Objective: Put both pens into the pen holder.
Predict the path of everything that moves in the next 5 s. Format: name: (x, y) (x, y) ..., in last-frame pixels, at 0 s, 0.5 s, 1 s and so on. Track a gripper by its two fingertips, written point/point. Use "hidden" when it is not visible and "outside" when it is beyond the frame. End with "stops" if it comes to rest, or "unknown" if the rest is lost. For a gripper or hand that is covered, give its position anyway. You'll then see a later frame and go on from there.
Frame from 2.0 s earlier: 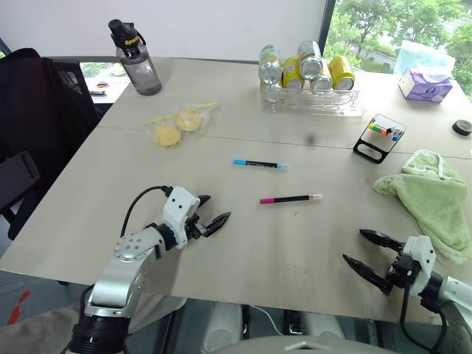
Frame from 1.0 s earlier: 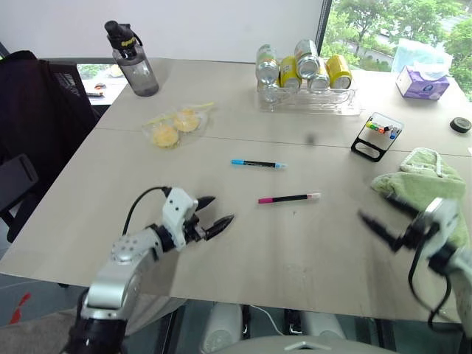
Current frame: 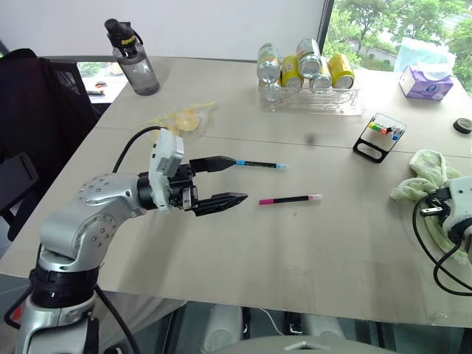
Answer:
green towel: (441, 199) (461, 210) (463, 206) stops
black pen with pink cap: (288, 199) (288, 199) (288, 199) (287, 198) (286, 198) (278, 176) (256, 156) (253, 155) (256, 184) (283, 175) (313, 162)
left gripper: (237, 161)/(249, 195) (245, 163)/(254, 199) (246, 165)/(254, 201) (225, 180)/(235, 215) (205, 194)/(216, 229) (218, 159)/(235, 179) (227, 130)/(243, 131) (237, 133)/(245, 133) (260, 167)/(263, 172) (259, 160)/(265, 173) (251, 150)/(264, 173)
right gripper: (423, 192)/(419, 198) outside (466, 169)/(445, 178) (382, 176)/(369, 189) (297, 183)/(294, 200) (293, 180)/(290, 186) (274, 167)/(271, 173) (269, 170)/(265, 178) (258, 181)/(251, 199) (274, 168)/(268, 181) (302, 151)/(299, 159)

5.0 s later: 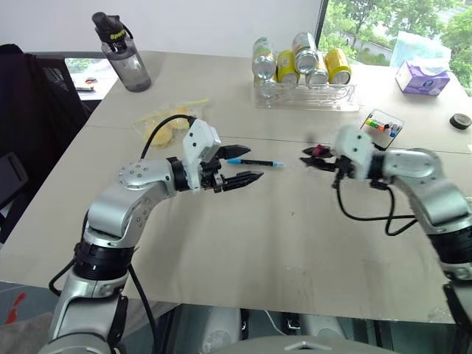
black pen with pink cap: (313, 162) (342, 146) (371, 129) (372, 132) (372, 134) (376, 136) (376, 136) (372, 135) hidden hidden hidden
black pen with blue cap: (257, 163) (257, 163) (257, 163) (257, 163) (257, 163) (257, 163) (260, 162) (260, 159) (301, 127) (322, 115) (343, 112)
left gripper: (251, 150)/(264, 173) (253, 145)/(268, 169) (255, 141)/(271, 165) (253, 140)/(270, 164) (246, 137)/(263, 159) (232, 136)/(243, 156) (240, 150)/(247, 170) (243, 161)/(246, 167) (276, 146)/(278, 151) (280, 140)/(283, 156) (274, 135)/(282, 165)
right gripper: (302, 151)/(299, 159) (336, 129)/(332, 136) (369, 107)/(364, 114) (379, 95)/(359, 118) (374, 95)/(347, 124) (344, 155)/(327, 181) (357, 161)/(336, 185) (361, 173)/(340, 195) (321, 135)/(302, 145) (319, 109)/(305, 115) (338, 99)/(331, 106)

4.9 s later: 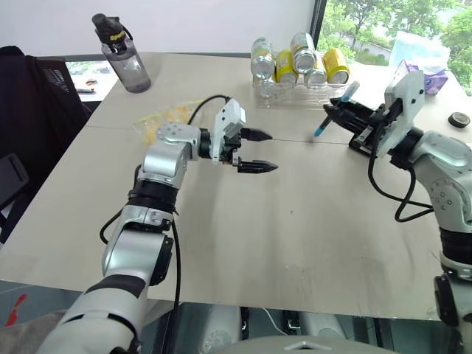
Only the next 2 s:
black pen with blue cap: (336, 109) (368, 122) (374, 122) (372, 124) (373, 133)
left gripper: (272, 137)/(278, 167) (283, 126)/(300, 158) (283, 123)/(305, 149) stops
right gripper: (330, 100)/(323, 106) (369, 99)/(361, 106) (378, 98)/(370, 105) (376, 101)/(368, 108) (391, 91)/(358, 117)

